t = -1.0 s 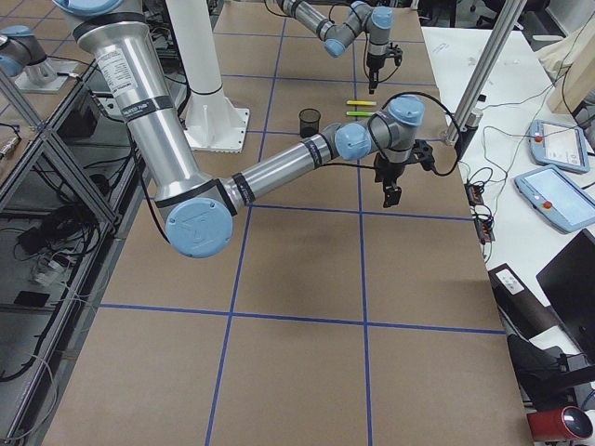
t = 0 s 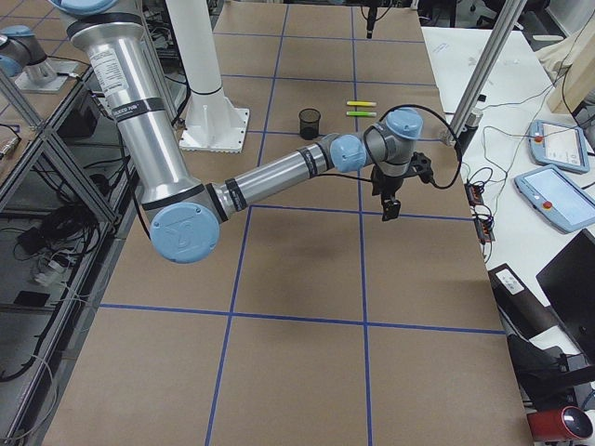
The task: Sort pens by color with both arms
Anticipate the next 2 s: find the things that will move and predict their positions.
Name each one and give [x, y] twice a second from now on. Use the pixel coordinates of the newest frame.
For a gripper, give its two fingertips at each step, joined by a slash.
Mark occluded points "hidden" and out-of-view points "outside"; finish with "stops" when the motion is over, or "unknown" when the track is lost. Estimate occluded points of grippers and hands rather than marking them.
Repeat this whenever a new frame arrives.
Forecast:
robot's left gripper: [371, 28]/[369, 36] [375, 1]/[370, 10] outside outside outside
robot's right gripper: [375, 199]/[385, 223] [374, 225]/[386, 252] [371, 240]/[382, 269] [371, 242]/[382, 271] [368, 246]/[378, 275]

